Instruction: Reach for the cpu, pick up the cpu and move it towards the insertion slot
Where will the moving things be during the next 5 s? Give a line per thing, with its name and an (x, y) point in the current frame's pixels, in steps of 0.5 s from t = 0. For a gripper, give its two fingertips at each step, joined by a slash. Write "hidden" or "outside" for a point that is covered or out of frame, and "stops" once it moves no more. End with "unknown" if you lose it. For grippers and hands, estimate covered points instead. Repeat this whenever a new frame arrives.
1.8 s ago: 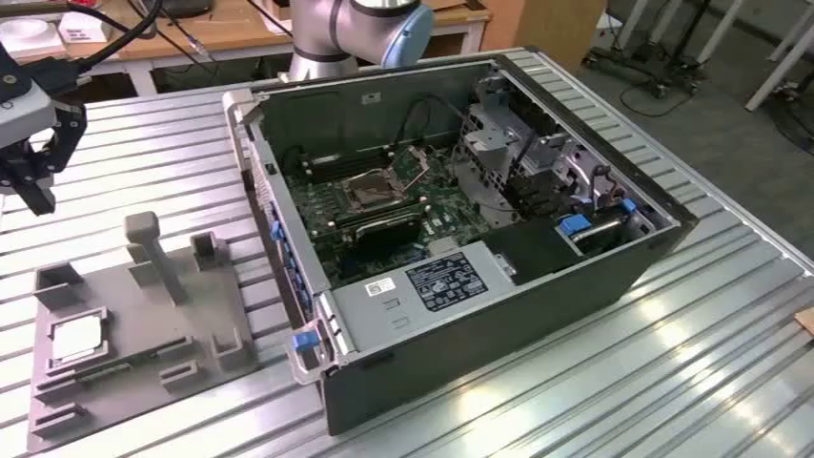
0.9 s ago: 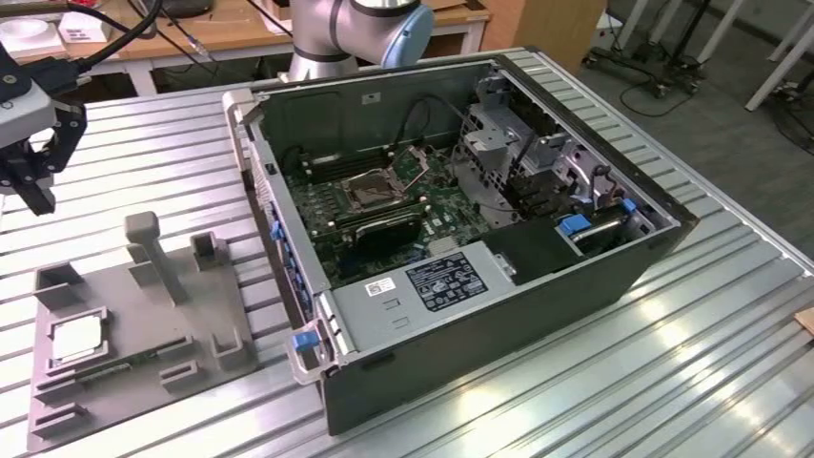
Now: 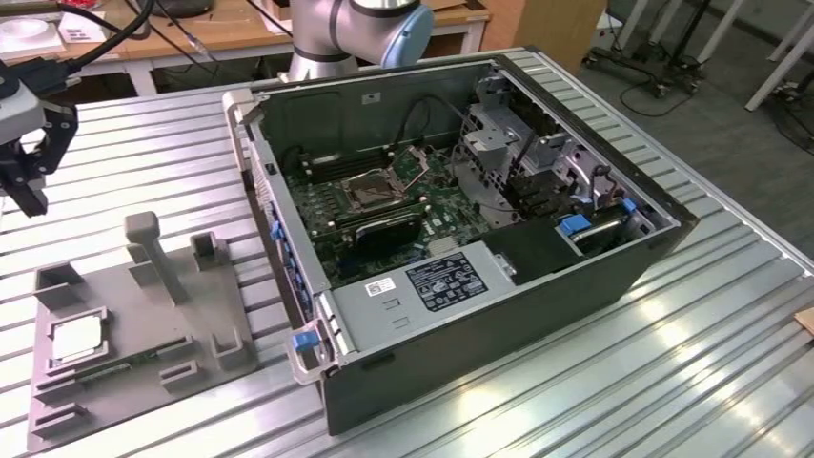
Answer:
black robot gripper: (36, 212)/(39, 212) (27, 214)/(31, 215) (24, 215)/(28, 216) (23, 215)/(27, 216) (14, 218)/(18, 219) (8, 219)/(11, 220) (5, 219)/(9, 220) (4, 222)/(8, 223) stops

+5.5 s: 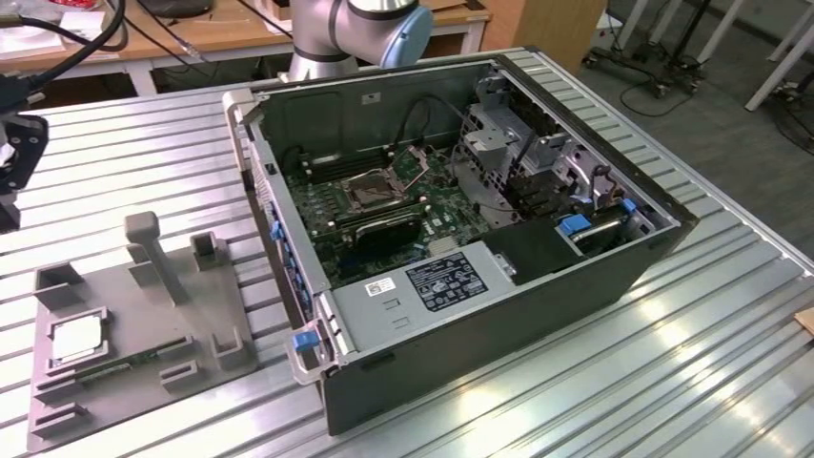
black robot gripper: (8, 229)/(11, 230) (8, 230)/(12, 231) (8, 231)/(12, 232) (9, 232)/(13, 233) (9, 232)/(13, 233) (9, 236)/(13, 237) (8, 240)/(12, 242) (8, 243)/(11, 244) (10, 247)/(14, 248) stops

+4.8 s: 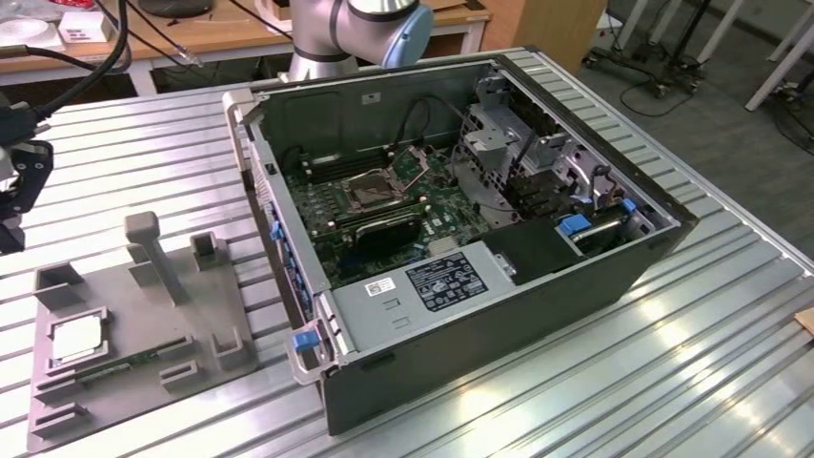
black robot gripper: (13, 249)/(17, 251) (14, 251)/(18, 253) (15, 253)/(19, 255) (16, 254)/(20, 256) (17, 256)/(21, 258) (18, 258)/(22, 260) (19, 259)/(23, 261) (20, 260)/(24, 261) stops

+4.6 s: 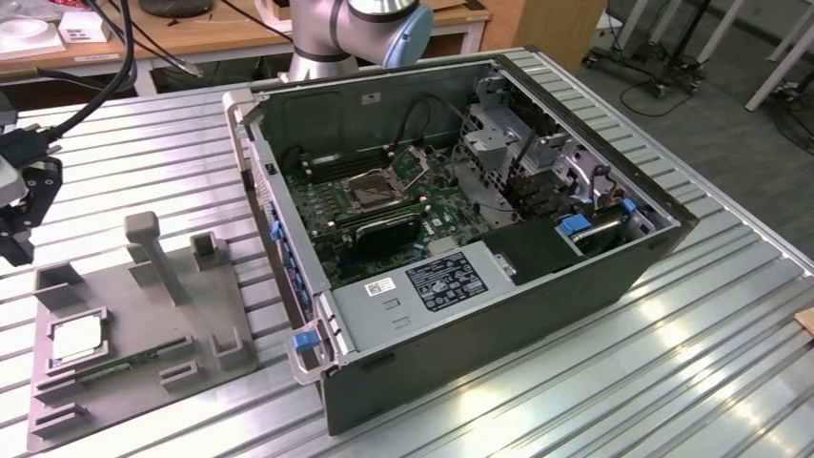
black robot gripper: (22, 262)/(25, 263) (24, 265)/(28, 267) (26, 269)/(30, 270) (28, 273)/(31, 275) (29, 278)/(33, 279) (31, 283)/(35, 284) (35, 290)/(39, 291) (38, 292)/(42, 294) stops

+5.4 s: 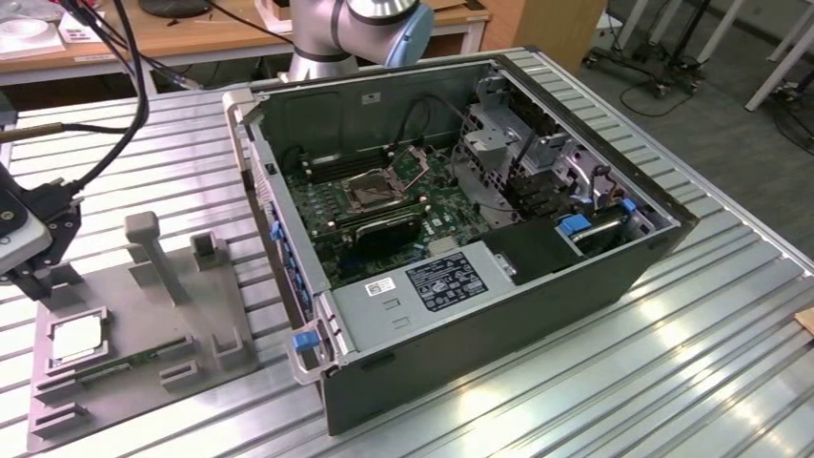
black robot gripper: (41, 296)/(45, 298) (42, 300)/(46, 301) (44, 303)/(48, 304) (45, 306)/(49, 308) (47, 310)/(51, 311) (48, 312)/(52, 313) (50, 314)/(53, 315) (51, 315)/(55, 317) stops

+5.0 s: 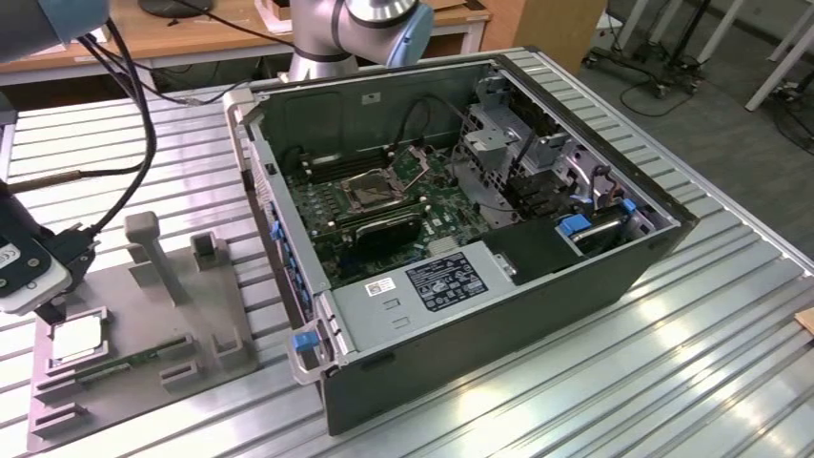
black robot gripper: (55, 321)/(59, 322) (55, 323)/(59, 325) (56, 325)/(59, 327) (57, 327)/(61, 328) (59, 328)/(62, 329) (59, 329)/(63, 330) (61, 332)/(65, 333) (63, 334)/(67, 336) stops

